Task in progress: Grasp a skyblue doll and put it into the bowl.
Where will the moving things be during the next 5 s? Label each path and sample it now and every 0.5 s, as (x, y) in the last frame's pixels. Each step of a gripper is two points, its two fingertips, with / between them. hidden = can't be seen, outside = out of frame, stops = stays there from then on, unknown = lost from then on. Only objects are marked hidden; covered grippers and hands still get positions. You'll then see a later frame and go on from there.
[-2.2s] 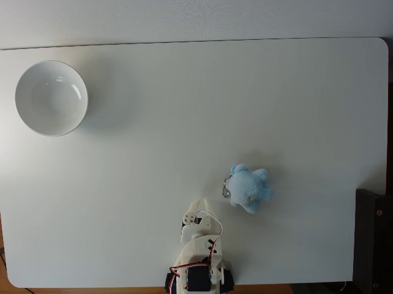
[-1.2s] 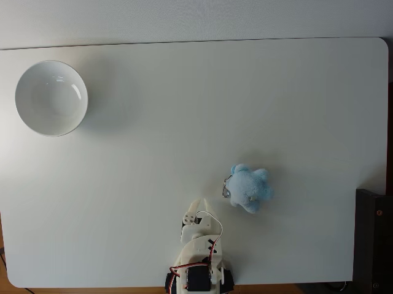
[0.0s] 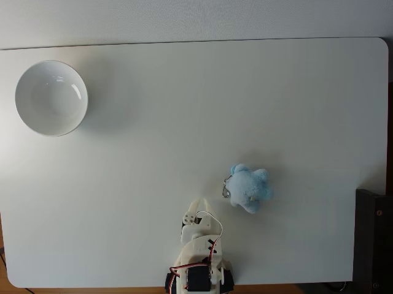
gripper: (200, 180)/(200, 180) (201, 179)/(201, 180) (207, 200)/(205, 195) (267, 235)/(244, 216) (304, 187)/(261, 197) (291, 174)/(252, 194) (277, 174)/(242, 199) (277, 172)/(241, 203) (277, 169)/(248, 197) (271, 165)/(249, 189) (271, 163)/(266, 168)

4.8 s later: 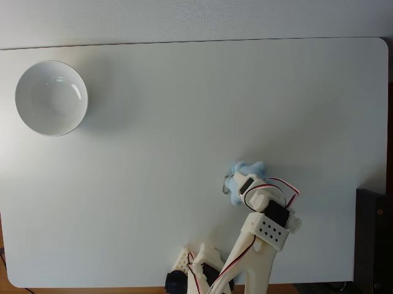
sky-blue plush doll: (249, 184) (252, 184) (268, 187) (276, 197) (242, 183) (193, 124) (103, 85) (60, 86) (18, 88) stops
gripper: (270, 163)/(261, 173) (272, 162)/(267, 167) (291, 159)/(284, 164) (303, 175)/(296, 177) (253, 164)/(249, 164) (187, 90)/(186, 96) (63, 55)/(70, 62) (15, 53)/(23, 59) outside outside outside

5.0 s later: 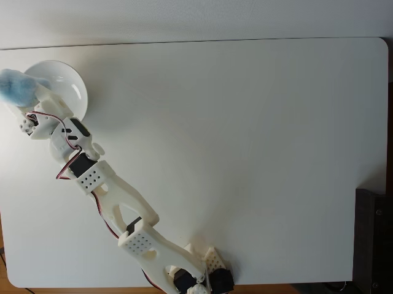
sky-blue plush doll: (19, 88) (21, 86) (60, 111) stops
gripper: outside outside/(9, 70) outside/(15, 71) (0, 64)/(9, 65) (3, 64)/(3, 64) (25, 72)/(25, 72) (117, 123)/(117, 123) (153, 166)/(153, 166) (167, 135)/(167, 135) (181, 172)/(181, 172) (195, 183)/(195, 183)

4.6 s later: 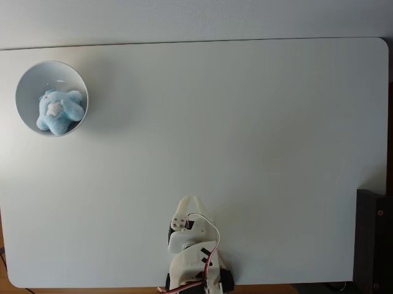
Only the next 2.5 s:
gripper: (183, 175)/(183, 175) (195, 183)/(195, 183) stops

